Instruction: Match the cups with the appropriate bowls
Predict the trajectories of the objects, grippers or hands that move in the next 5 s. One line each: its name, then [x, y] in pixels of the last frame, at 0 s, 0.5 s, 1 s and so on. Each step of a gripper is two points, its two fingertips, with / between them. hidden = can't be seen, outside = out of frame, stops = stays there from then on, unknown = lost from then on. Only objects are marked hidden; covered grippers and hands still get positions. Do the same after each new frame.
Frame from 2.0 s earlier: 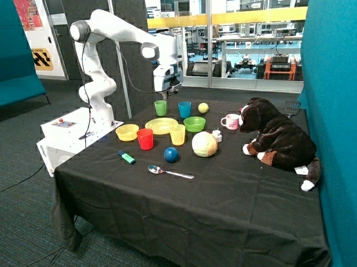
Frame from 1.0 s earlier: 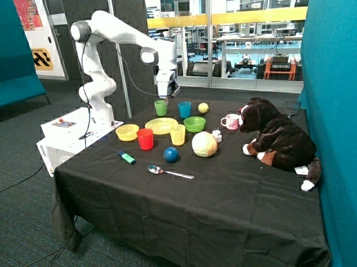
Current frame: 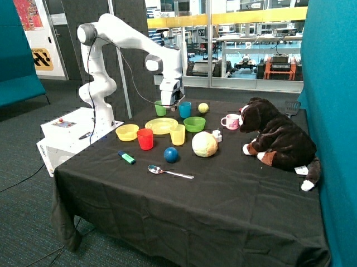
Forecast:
gripper: [174, 111]/[175, 110] [175, 115]/[176, 114] [175, 118]/[177, 116] [176, 118]/[177, 116] [174, 121]/[176, 119] [174, 124]/[176, 122] [177, 125]/[179, 122] [179, 126]/[180, 123] [178, 129]/[180, 127] stops

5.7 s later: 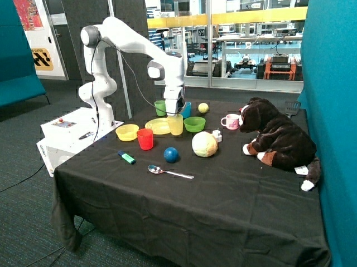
yellow cup: [176, 125] [171, 112] [162, 109] [154, 106] [147, 103] [142, 106] [138, 113] [132, 117] [127, 121] [125, 125] [125, 126]
gripper: [176, 117]/[176, 117] [172, 106]/[172, 105] [165, 99]/[165, 98] [155, 99]/[155, 99] [149, 96]/[150, 96] [145, 99]/[146, 99] [142, 107]/[142, 106] [134, 111]/[134, 110] [130, 115]/[130, 114] [128, 119]/[128, 118] [128, 120]/[128, 120]

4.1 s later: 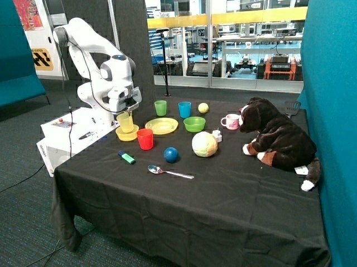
yellow cup: [126, 122] [125, 125] [125, 127] [126, 128] [126, 129] stops
gripper: [129, 116]/[129, 116] [128, 119]/[128, 119] [128, 120]/[128, 120] [129, 121]/[130, 120] [129, 121]/[129, 121] [126, 122]/[128, 121] [125, 122]/[129, 119] [132, 112]/[135, 110] [144, 104]/[146, 101] [152, 100]/[152, 98] [157, 101]/[157, 99]

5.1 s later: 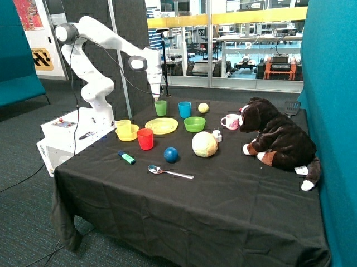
gripper: [157, 102]/[157, 100] [158, 104]/[158, 102] [159, 105]/[158, 103] [160, 106]/[160, 104] [162, 107]/[161, 105] [162, 107]/[161, 106] [161, 107]/[161, 107] [160, 107]/[160, 107] [161, 107]/[161, 107] [161, 105]/[161, 105] [162, 101]/[162, 101]

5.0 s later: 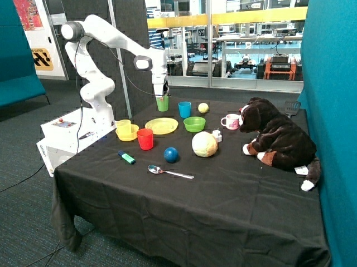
green cup: [162, 103] [166, 103] [170, 103] [175, 104] [181, 104] [185, 106] [190, 108] [193, 111] [195, 116] [195, 119] [194, 120]
gripper: [162, 101]/[162, 101] [165, 100]/[165, 100] [168, 101]/[169, 101] [171, 101]/[171, 101] [178, 100]/[178, 100] [181, 102]/[181, 102] [186, 104]/[186, 104] [191, 107]/[191, 107] [192, 113]/[193, 112] [192, 117]/[192, 116] [192, 118]/[192, 118]

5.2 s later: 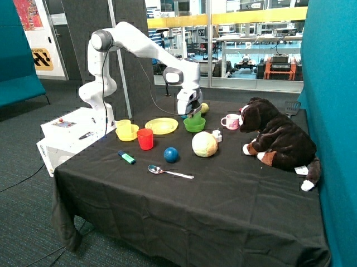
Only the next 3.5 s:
gripper: [192, 118]/[192, 118] [191, 119]/[191, 119] [189, 121]/[190, 120] [187, 120]/[192, 116] [186, 117]/[191, 113] [182, 114]/[186, 110] [175, 110]/[179, 106] [169, 109]/[173, 106]

